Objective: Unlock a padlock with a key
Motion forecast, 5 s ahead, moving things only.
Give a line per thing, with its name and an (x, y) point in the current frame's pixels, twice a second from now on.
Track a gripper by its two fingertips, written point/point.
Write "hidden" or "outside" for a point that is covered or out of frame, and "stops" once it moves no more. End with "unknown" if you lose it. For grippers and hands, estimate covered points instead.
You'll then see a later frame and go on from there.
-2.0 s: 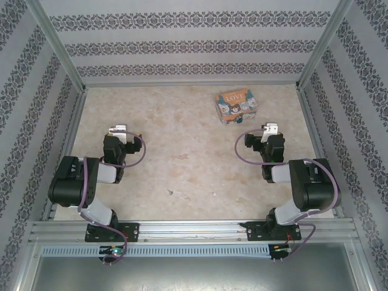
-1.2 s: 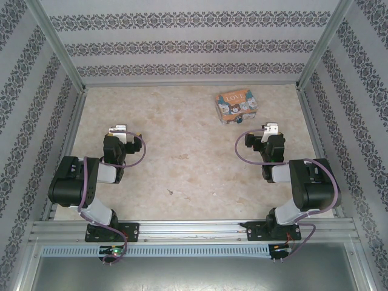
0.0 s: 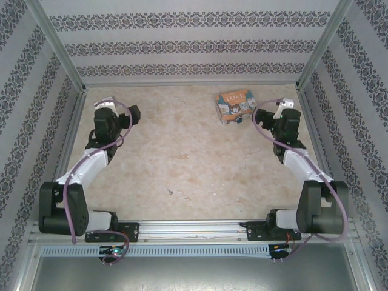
orange LOVE tin box: (236, 107) (236, 107) (236, 107) (236, 107) (232, 109) (219, 117) (201, 126) (191, 130) stops
small teal padlock: (239, 120) (239, 120) (239, 120) (239, 120) (235, 123) (222, 131) (202, 141) (190, 146) stops
robot's left gripper: (116, 111)/(135, 105) (172, 109)/(188, 103) (204, 108)/(216, 102) (215, 108)/(225, 102) (217, 110)/(226, 104) (203, 119)/(211, 113) (184, 129)/(193, 123) (172, 129)/(182, 122) (171, 129)/(181, 121) (142, 122)/(155, 116) (117, 143)/(135, 135)
robot's right gripper: (259, 108)/(279, 112) (254, 96)/(269, 105) (252, 89)/(264, 99) (246, 86)/(256, 96) (238, 91)/(248, 99) (223, 101)/(235, 107) (204, 115)/(217, 119) (194, 126)/(207, 129) (195, 128)/(209, 130) (192, 139)/(208, 137) (173, 179)/(185, 177)

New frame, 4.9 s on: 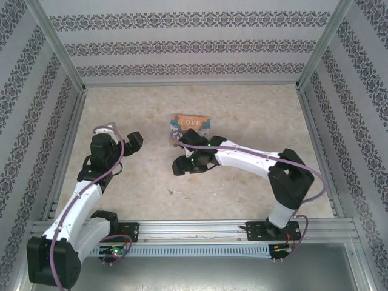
small metal key: (170, 192) (170, 192) (170, 192) (170, 192) (171, 187) (171, 171) (172, 143) (172, 135) (172, 134) (172, 129) (175, 121)
robot's left gripper: (121, 139)/(139, 133) (112, 147)/(132, 140) (112, 147)/(132, 140) (112, 148)/(132, 142) (110, 148)/(130, 141) (117, 146)/(135, 139) (143, 132)/(152, 126) (166, 131)/(172, 128) (171, 130)/(174, 128) (173, 127)/(173, 127) (176, 114)/(176, 114)
robot's right gripper: (175, 171)/(188, 169) (167, 191)/(176, 189) (166, 192)/(173, 191) (168, 194)/(172, 193) (171, 192)/(171, 192) (173, 172)/(173, 172) (173, 142)/(173, 142) (172, 135)/(172, 135) (172, 135)/(172, 135) (174, 133)/(175, 133) (187, 120)/(191, 120)

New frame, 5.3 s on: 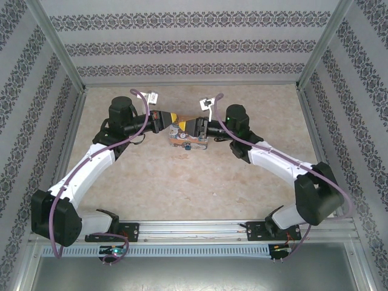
small metal key: (176, 119) (177, 119) (177, 119) (177, 119) (175, 132) (173, 144) (175, 148) (178, 149) (180, 150) (183, 149) (185, 149)
robot's left gripper: (177, 115)/(177, 115) (177, 116)/(177, 116) (177, 115)/(177, 115) (172, 113)/(177, 114) (156, 122)/(171, 125) (158, 137)/(173, 139) (164, 141)/(178, 143) (169, 145)/(180, 146) (172, 148)/(183, 148) (180, 147)/(189, 148) (182, 146)/(190, 147)
robot's right gripper: (179, 124)/(181, 122) (175, 122)/(176, 122) (175, 123)/(176, 122) (178, 124)/(178, 124) (196, 121)/(196, 121) (197, 125)/(197, 125) (196, 128)/(196, 128) (194, 130)/(194, 130) stops

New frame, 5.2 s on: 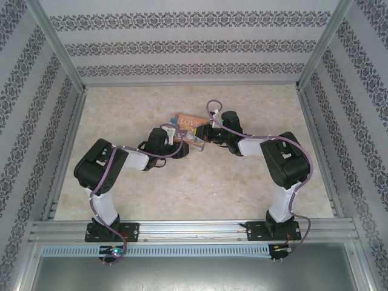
robot's left gripper: (183, 146)/(190, 147) (184, 146)/(191, 146) (187, 147)/(193, 147) (188, 146)/(192, 146) (189, 147)/(192, 147) (192, 146)/(195, 145) stops
robot's right gripper: (193, 131)/(193, 131) (193, 131)/(193, 131) (193, 131)/(193, 131) (193, 132)/(193, 132) (196, 135)/(196, 135) (202, 147)/(202, 147) (203, 159)/(203, 159) (203, 158)/(203, 158) (200, 155)/(200, 155) (200, 153)/(200, 153) (198, 152)/(198, 152)

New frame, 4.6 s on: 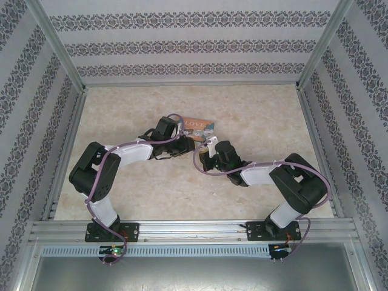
orange LOVE tin box: (195, 133) (195, 133) (195, 132) (194, 131) (192, 129) (191, 129) (189, 130) (188, 131) stops
small teal padlock: (192, 147) (192, 147) (191, 145) (190, 144) (189, 142) (189, 145) (187, 146) (186, 148) stops
robot's left gripper: (194, 148)/(197, 147) (194, 147)/(197, 146) (194, 146)/(197, 144) (193, 144)/(196, 142) (191, 142)/(194, 141) (190, 147)/(195, 145) (188, 151)/(195, 146) (172, 144)/(178, 139) (167, 149)/(174, 143) (172, 150)/(175, 144) (176, 150)/(178, 145)
robot's right gripper: (199, 153)/(199, 153) (198, 152)/(198, 152) (196, 149)/(196, 149) (195, 147)/(195, 147) (193, 145)/(193, 145) (193, 150)/(193, 150) (192, 152)/(192, 152) (189, 153)/(189, 153) (189, 154)/(189, 154) (186, 151)/(186, 151) (185, 151)/(185, 151)

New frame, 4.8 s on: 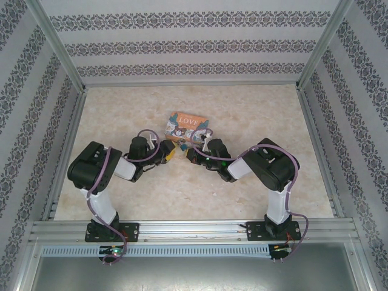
robot's left gripper: (175, 150)/(178, 145) (178, 149)/(179, 143) (181, 147)/(182, 142) (182, 145)/(183, 143) stops
robot's right gripper: (185, 152)/(185, 152) (184, 151)/(184, 151) (184, 151)/(184, 151) (183, 150)/(183, 150) (183, 149)/(184, 149) (189, 141)/(192, 141) (202, 133)/(212, 130) (210, 128)/(231, 119) (218, 125)/(238, 118) (203, 147)/(216, 130) (198, 158)/(203, 145)

